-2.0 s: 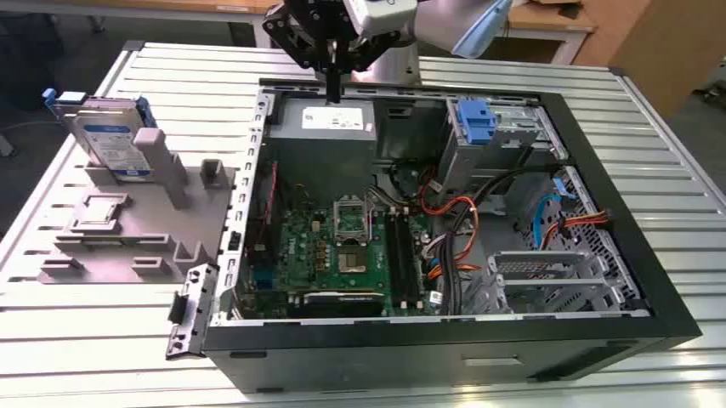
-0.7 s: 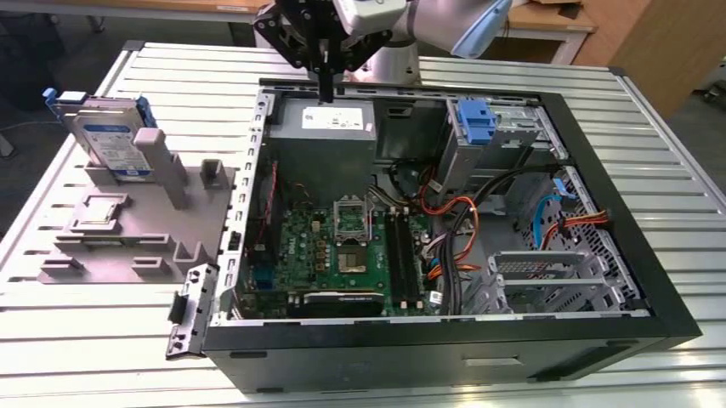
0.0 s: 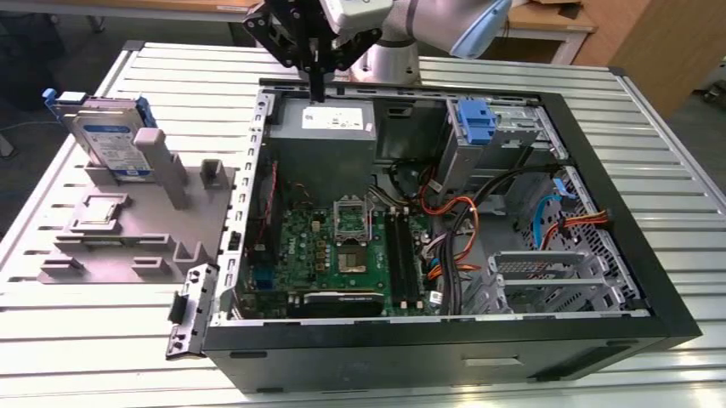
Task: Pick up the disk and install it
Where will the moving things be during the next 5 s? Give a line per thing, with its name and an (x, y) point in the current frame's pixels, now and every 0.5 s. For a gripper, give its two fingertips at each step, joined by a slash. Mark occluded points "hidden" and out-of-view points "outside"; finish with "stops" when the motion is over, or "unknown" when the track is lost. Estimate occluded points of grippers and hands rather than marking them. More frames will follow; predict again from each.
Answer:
gripper: (320, 99)/(320, 99) (308, 97)/(308, 97) (300, 96)/(299, 96) (299, 96)/(299, 96) (298, 96)/(298, 96) (297, 96)/(297, 96) (296, 96)/(296, 96) (295, 97)/(295, 96) (293, 97)/(293, 97) (292, 97)/(292, 97) (281, 99)/(281, 99)

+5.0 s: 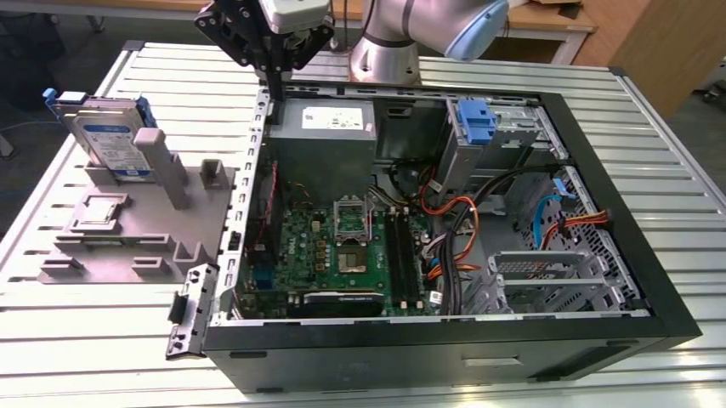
gripper: (281, 99)/(281, 99) (278, 98)/(278, 98) (275, 98)/(275, 98) (274, 98)/(274, 98) (273, 98)/(273, 98) (272, 98)/(272, 98) (272, 98)/(271, 98) (270, 98)/(270, 98) (264, 100)/(264, 100) stops

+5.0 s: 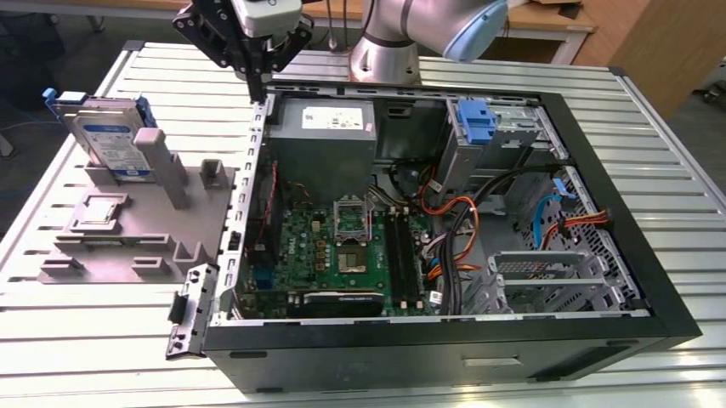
gripper: (262, 100)/(262, 100) (260, 100)/(260, 100) (259, 100)/(259, 100) (259, 100)/(259, 100) (258, 100)/(258, 100) (251, 101)/(251, 101) (247, 97)/(246, 97) (240, 96)/(240, 96) (229, 96)/(229, 96) (223, 96)/(223, 96) (221, 96)/(221, 96)

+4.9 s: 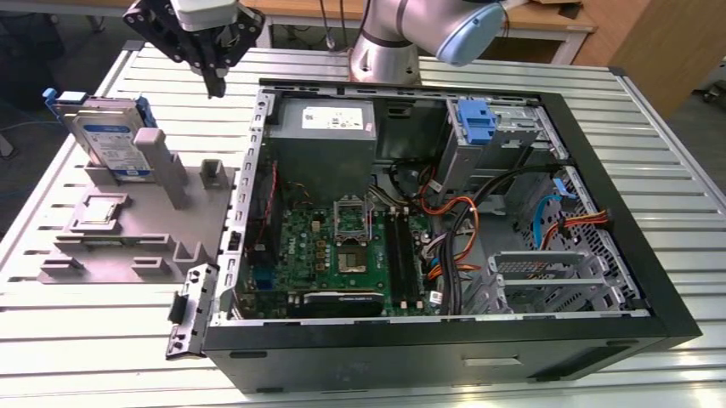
gripper: (221, 96)/(221, 96) (221, 96)/(221, 96) (220, 96)/(220, 96) (216, 96)/(215, 96) (213, 96)/(213, 96) (212, 96)/(212, 96) (209, 95)/(209, 95) (206, 95)/(206, 95) (201, 96)/(201, 96) stops

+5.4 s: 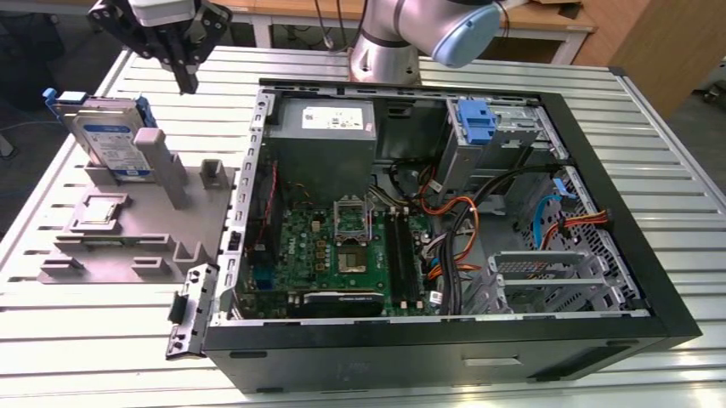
gripper: (193, 92)/(193, 92) (188, 92)/(188, 92) (186, 92)/(186, 92) (186, 91)/(186, 91) (185, 90)/(185, 90) (184, 89)/(184, 89) (184, 89)/(184, 89) (184, 89)/(183, 89) (181, 89)/(180, 89) (176, 89)/(176, 89) (170, 89)/(169, 89)

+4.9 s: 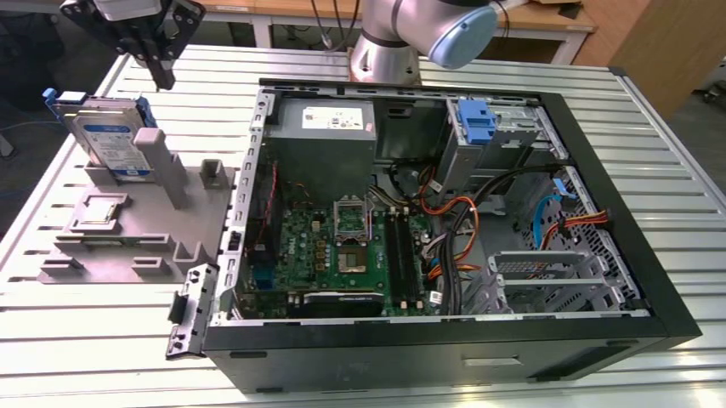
gripper: (171, 89)/(171, 89) (166, 88)/(165, 88) (161, 82)/(161, 82) (143, 80)/(143, 80) (123, 80)/(123, 80) (104, 79)/(104, 79) (85, 78)/(85, 78) (66, 78)/(66, 78) stops

